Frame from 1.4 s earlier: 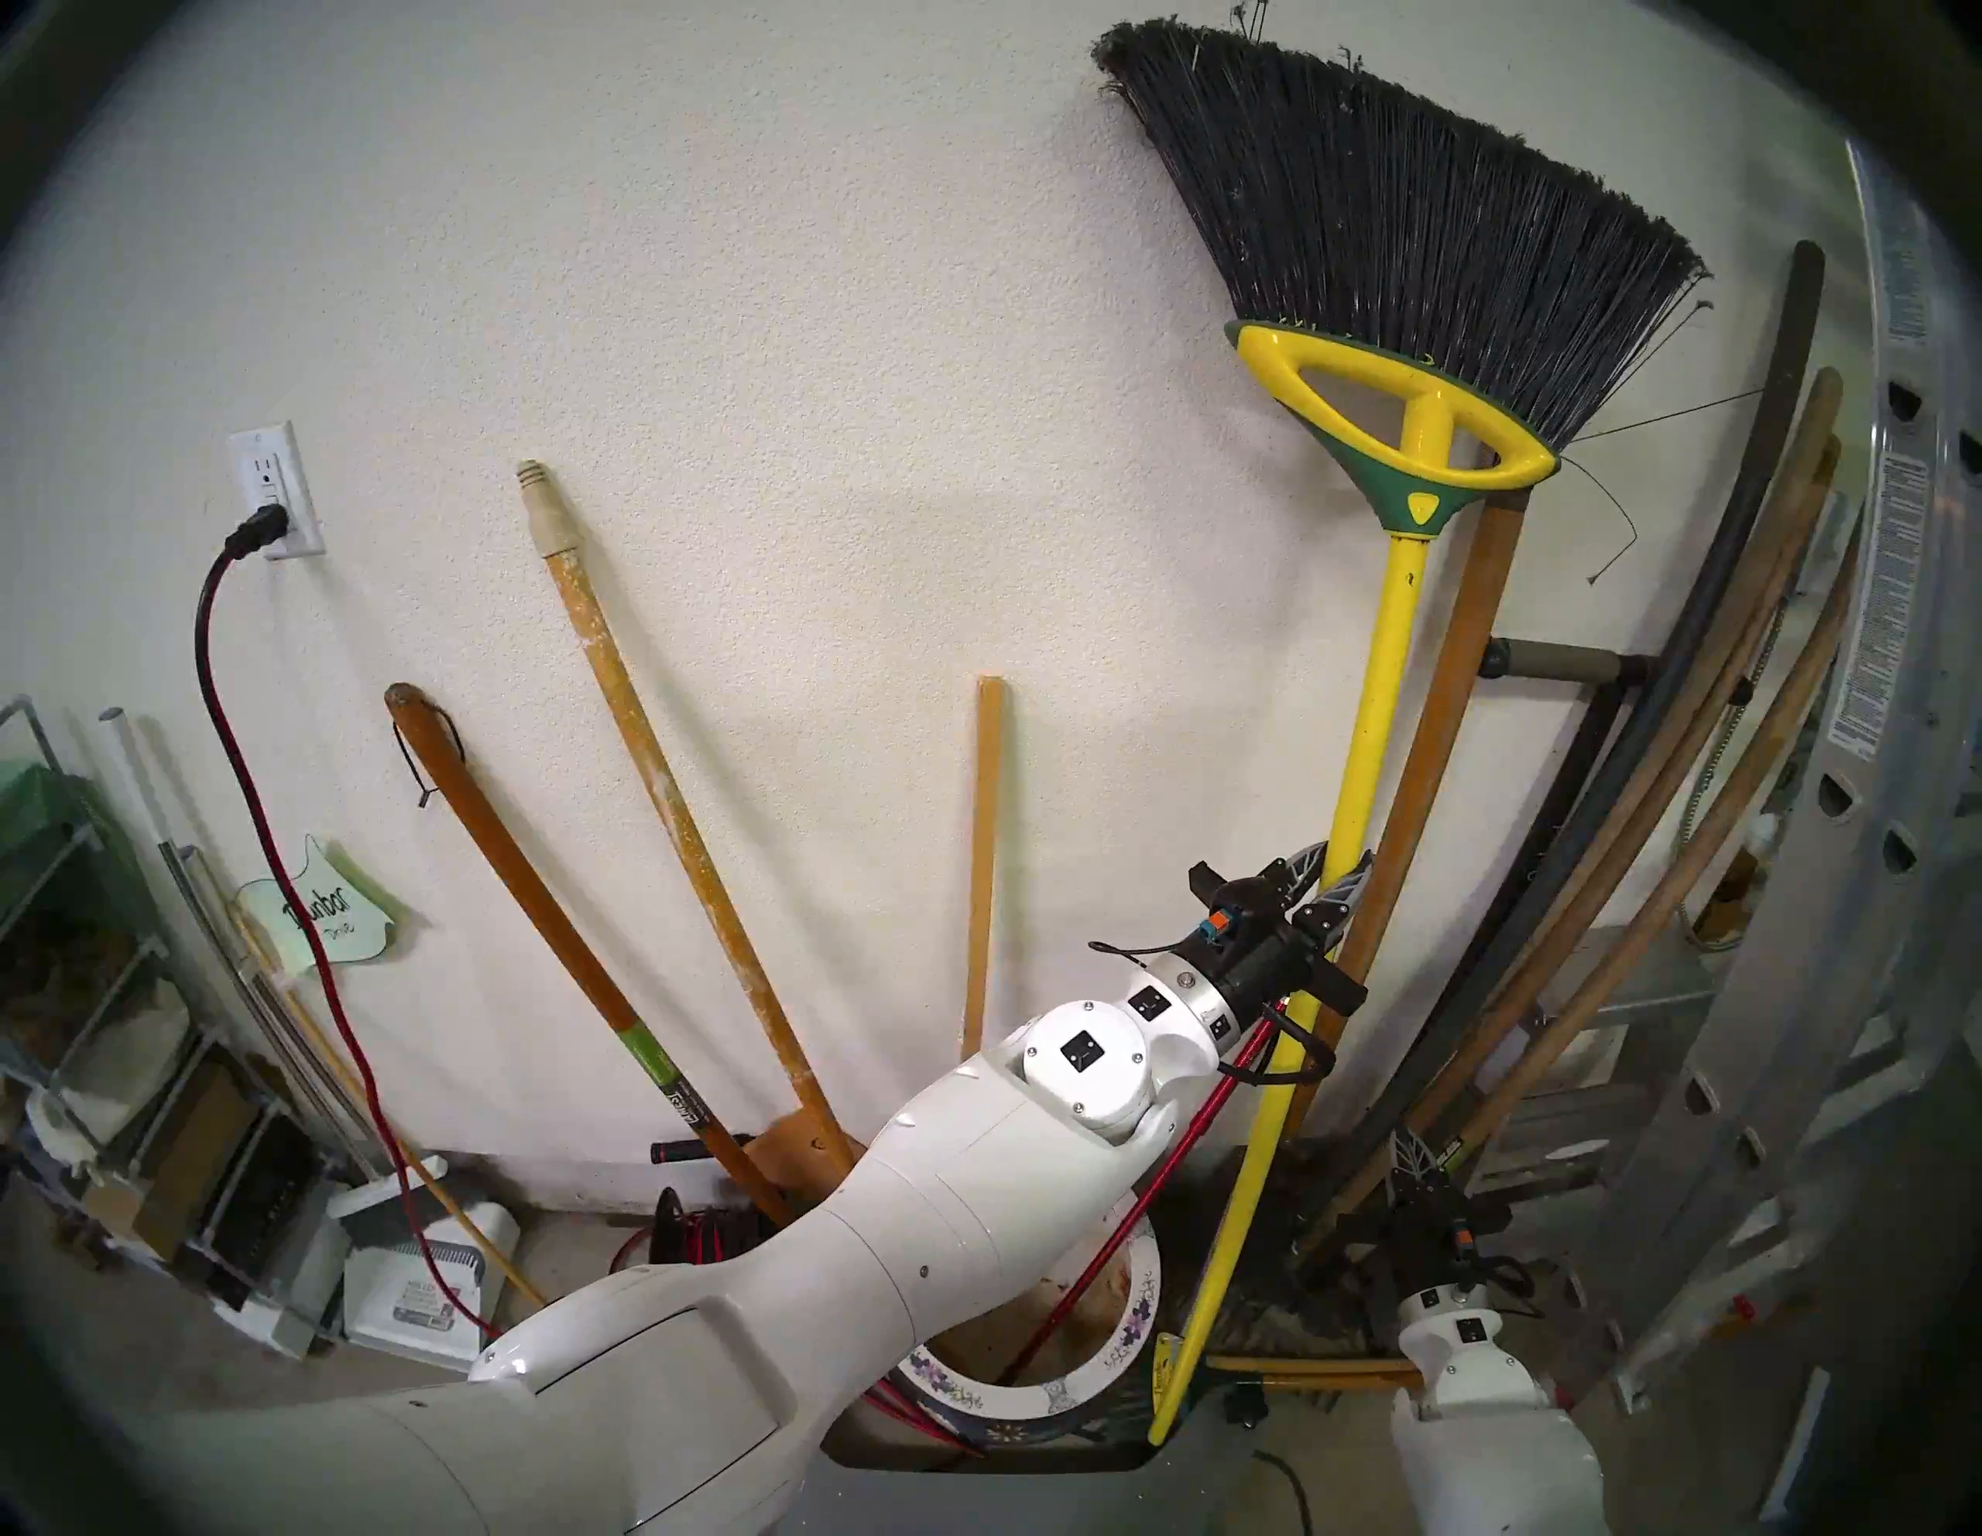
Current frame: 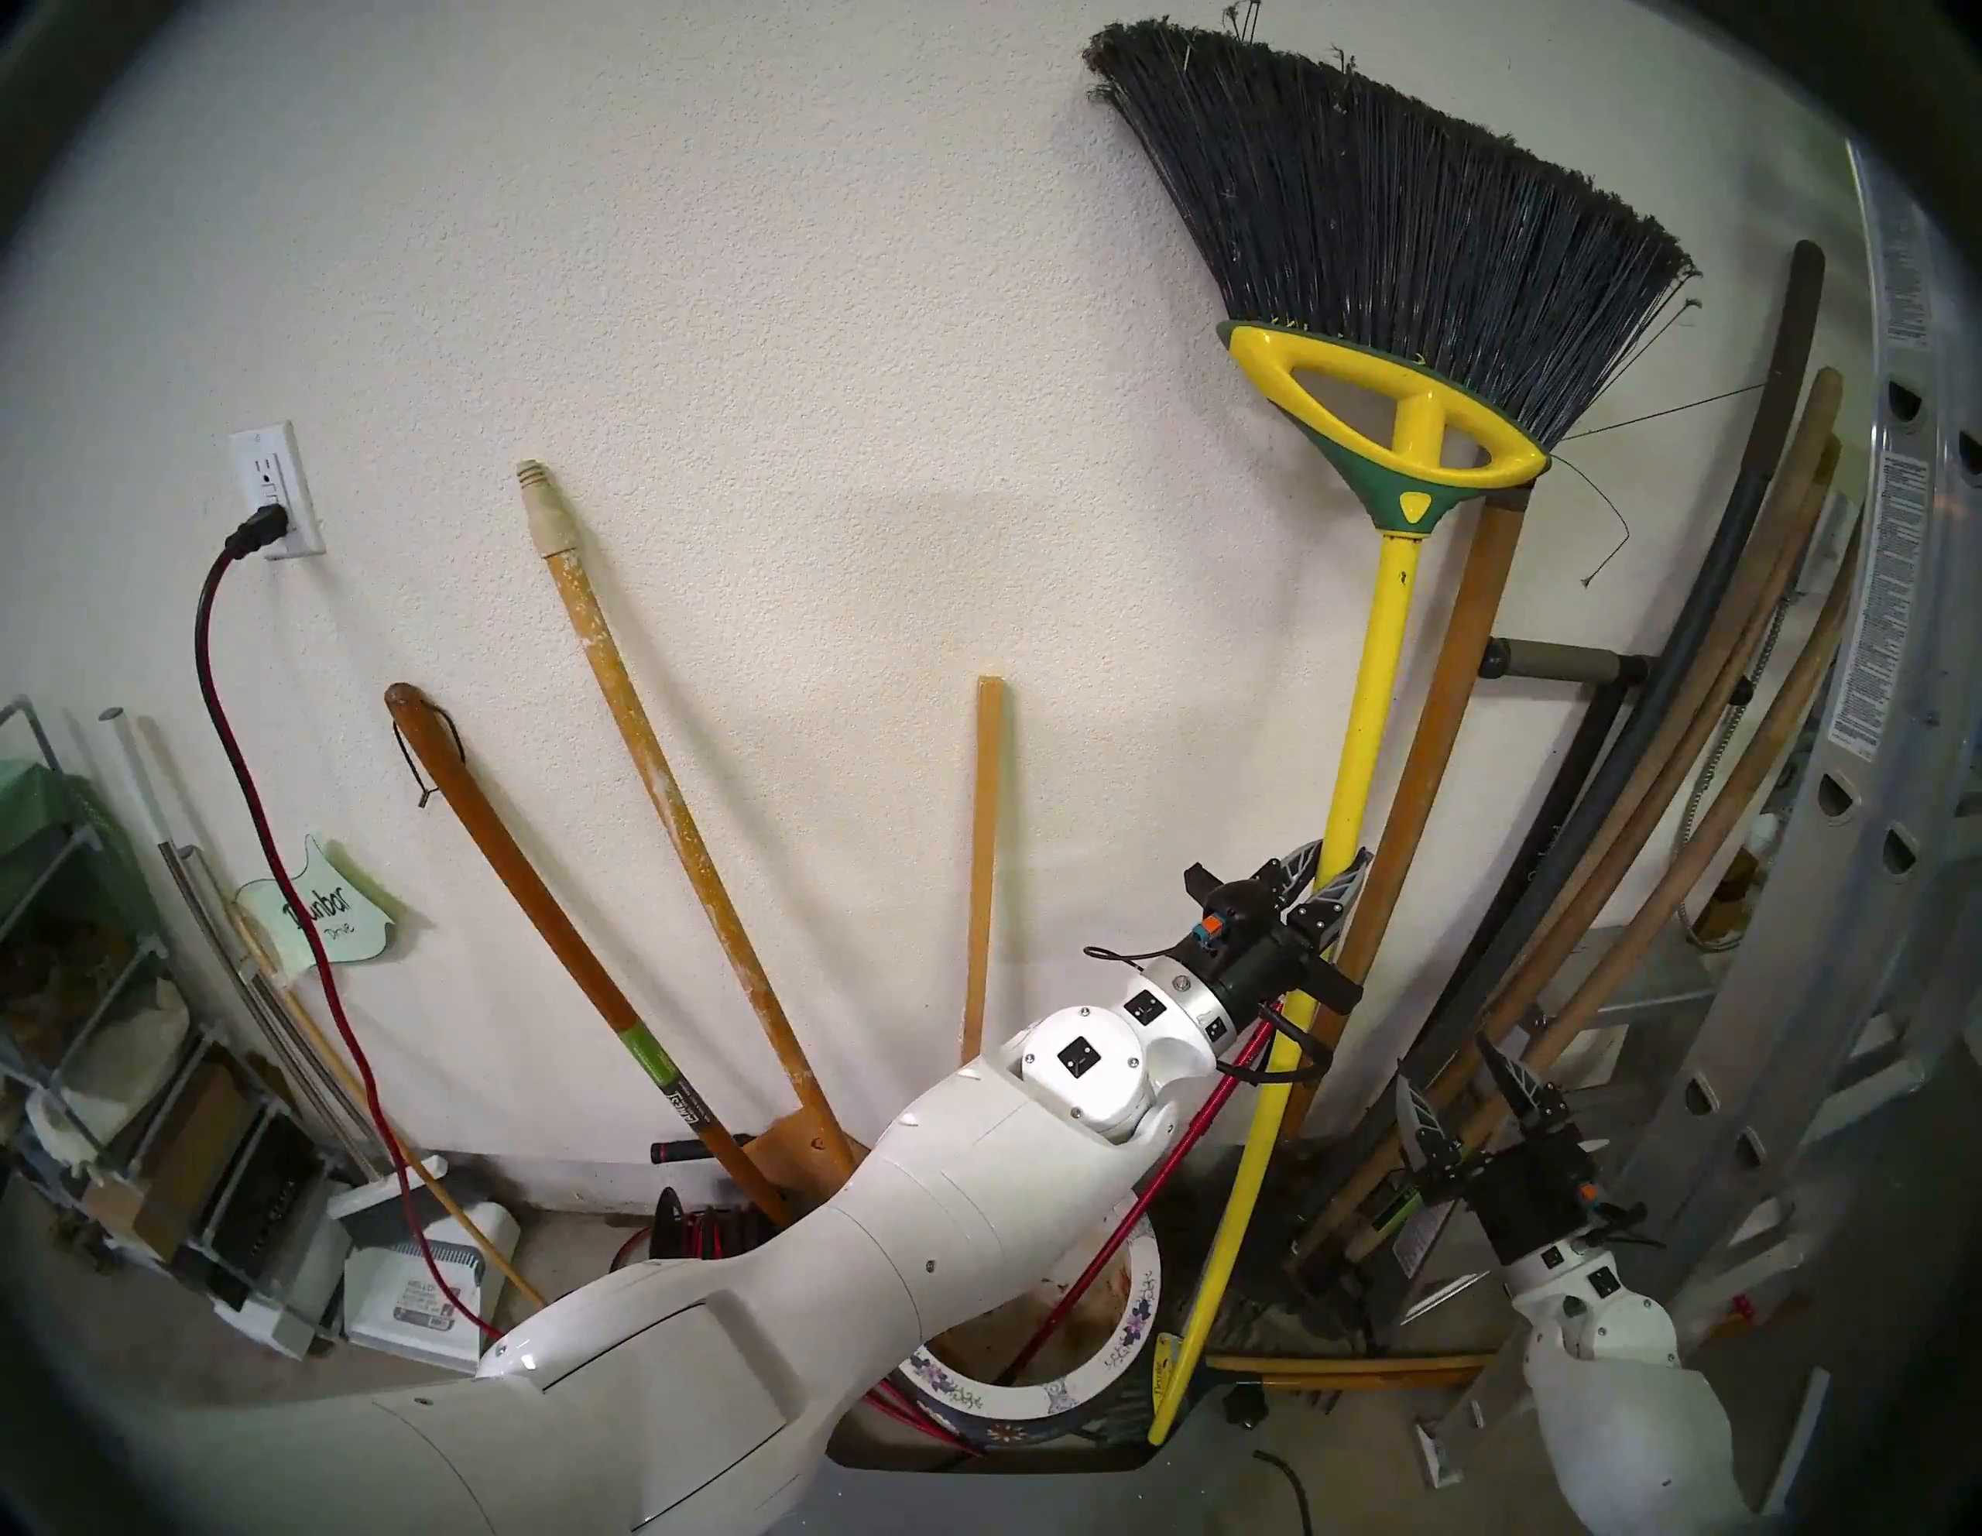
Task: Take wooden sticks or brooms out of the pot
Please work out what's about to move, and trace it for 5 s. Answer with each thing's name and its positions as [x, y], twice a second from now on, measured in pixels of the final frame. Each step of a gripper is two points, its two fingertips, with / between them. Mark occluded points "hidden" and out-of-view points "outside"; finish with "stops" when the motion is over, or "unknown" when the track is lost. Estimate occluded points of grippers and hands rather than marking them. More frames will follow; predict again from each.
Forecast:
yellow broom with black bristles: [1387, 619] [1387, 619] [1389, 619] [1392, 619] [1397, 619] [1384, 619] [1348, 619] [1340, 619] [1385, 623] [1449, 629] [1473, 631]
robot's left gripper: [1357, 843]/[1377, 857] [1356, 849]/[1376, 863] [1358, 852]/[1377, 867] [1361, 854]/[1380, 869] [1366, 858]/[1386, 872] [1360, 858]/[1380, 872] [1321, 841]/[1341, 853] [1316, 834]/[1336, 846] [1342, 881]/[1345, 883] [1312, 902]/[1331, 914] [1243, 844]/[1333, 889]
robot's right gripper: [1474, 1043]/[1399, 1067] [1454, 1070]/[1393, 1101] [1410, 1098]/[1362, 1143] [1360, 1128]/[1314, 1193] [1333, 1090]/[1274, 1138] [1301, 1061]/[1236, 1097] [1222, 1066]/[1209, 1073] [1227, 1055]/[1214, 1061] [1288, 1040]/[1277, 1044] [1314, 1034]/[1302, 1037] [1312, 1034]/[1300, 1038]

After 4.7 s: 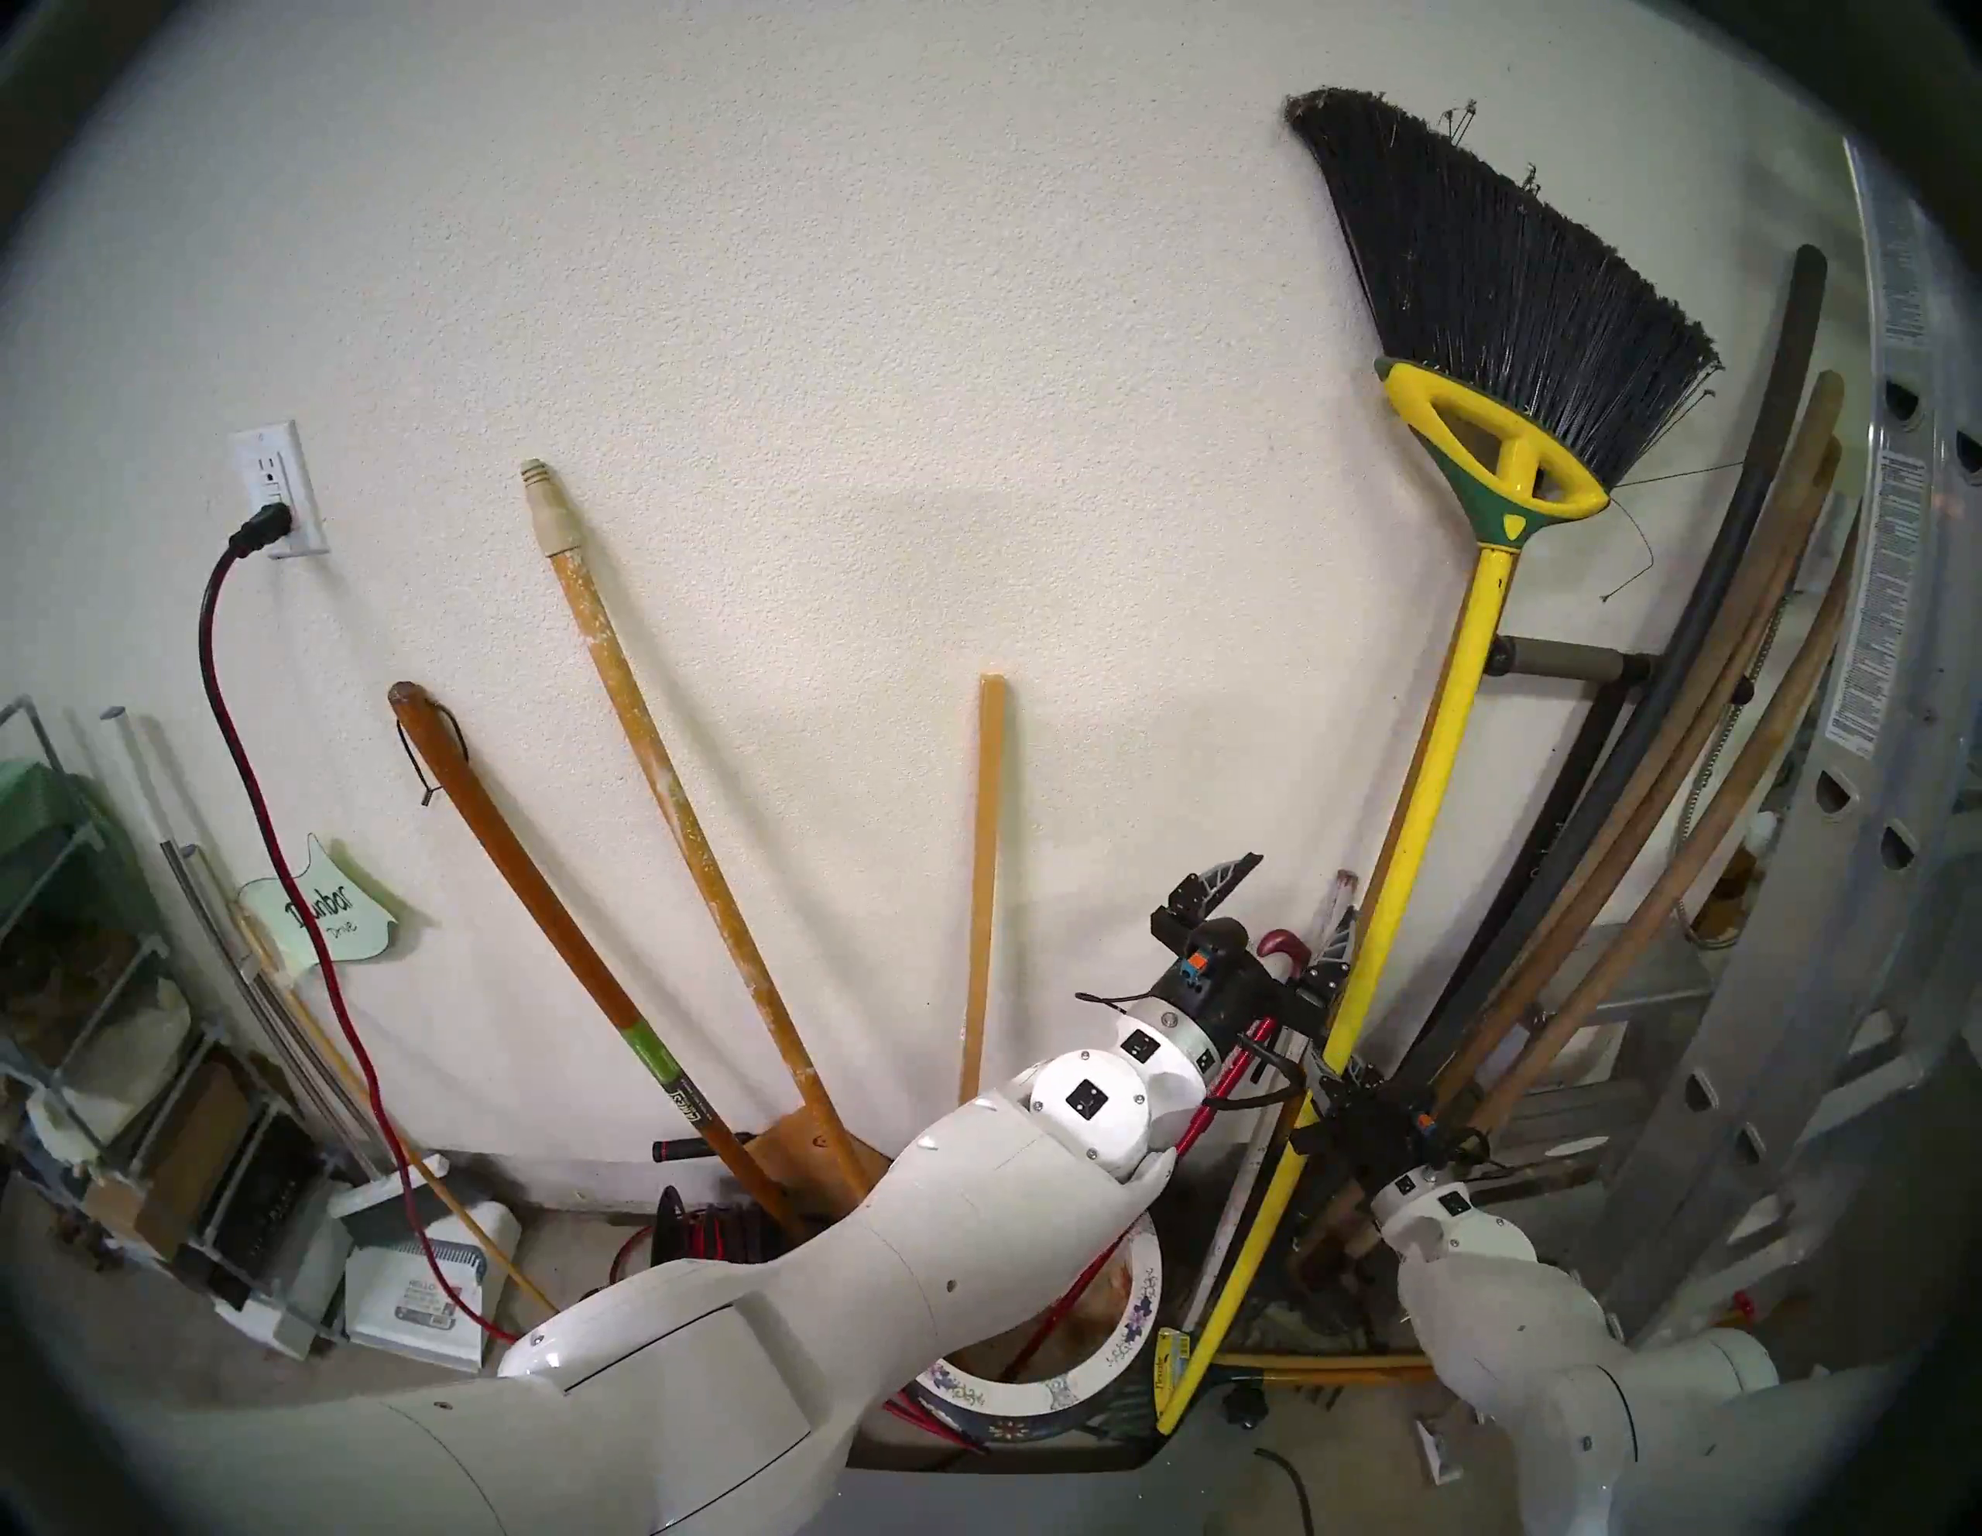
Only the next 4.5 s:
robot's left gripper: [1270, 859]/[1356, 907] [1229, 848]/[1320, 891] [1208, 860]/[1300, 903] [1199, 866]/[1293, 909] [1192, 866]/[1288, 910] [1183, 875]/[1282, 919] [1176, 883]/[1276, 928] [1162, 882]/[1263, 925] [1043, 838]/[1147, 872] [779, 773]/[889, 788]
robot's right gripper: [1314, 1033]/[1302, 1036] [1309, 1033]/[1297, 1038] [1329, 1024]/[1261, 1047] [1336, 1006]/[1265, 1029] [1378, 998]/[1299, 1013] [1420, 992]/[1334, 1000] [1432, 1022]/[1344, 1025] [1456, 1001]/[1363, 1006] [1531, 954]/[1429, 956] [1642, 886]/[1528, 885]

